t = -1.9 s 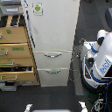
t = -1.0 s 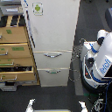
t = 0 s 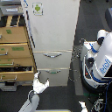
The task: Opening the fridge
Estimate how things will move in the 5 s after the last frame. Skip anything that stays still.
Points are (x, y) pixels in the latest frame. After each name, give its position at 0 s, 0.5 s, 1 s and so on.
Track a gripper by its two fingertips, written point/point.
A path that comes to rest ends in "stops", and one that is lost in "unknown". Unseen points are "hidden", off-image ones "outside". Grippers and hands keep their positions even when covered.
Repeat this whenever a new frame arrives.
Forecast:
robot's right gripper: (41, 73)/(48, 78) (40, 65)/(47, 69) (34, 53)/(43, 53) (29, 47)/(38, 46) (27, 40)/(36, 39) (28, 34)/(36, 33) (27, 32)/(36, 31) (30, 29)/(37, 28) (30, 30)/(35, 30) (31, 32)/(34, 32) (30, 32)/(32, 31)

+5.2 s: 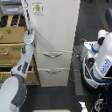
white fridge door: (52, 24) (51, 24) (50, 28) (50, 31) (51, 32) (51, 32) (50, 28) (51, 31) (62, 38) (82, 43) (92, 42)
robot's right gripper: (30, 31)/(32, 31) (30, 32)/(32, 32) (32, 44)/(34, 45) (26, 47)/(28, 49) (18, 44)/(23, 50) (27, 46)/(33, 53) (25, 43)/(32, 48) (30, 49)/(36, 55) (39, 58)/(44, 68) (44, 86)/(44, 109) (39, 80)/(42, 99)

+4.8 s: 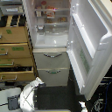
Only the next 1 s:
white fridge door: (91, 43) (93, 41) (95, 39)
robot's right gripper: (43, 84)/(44, 107) (32, 77)/(36, 93) (23, 78)/(30, 89)

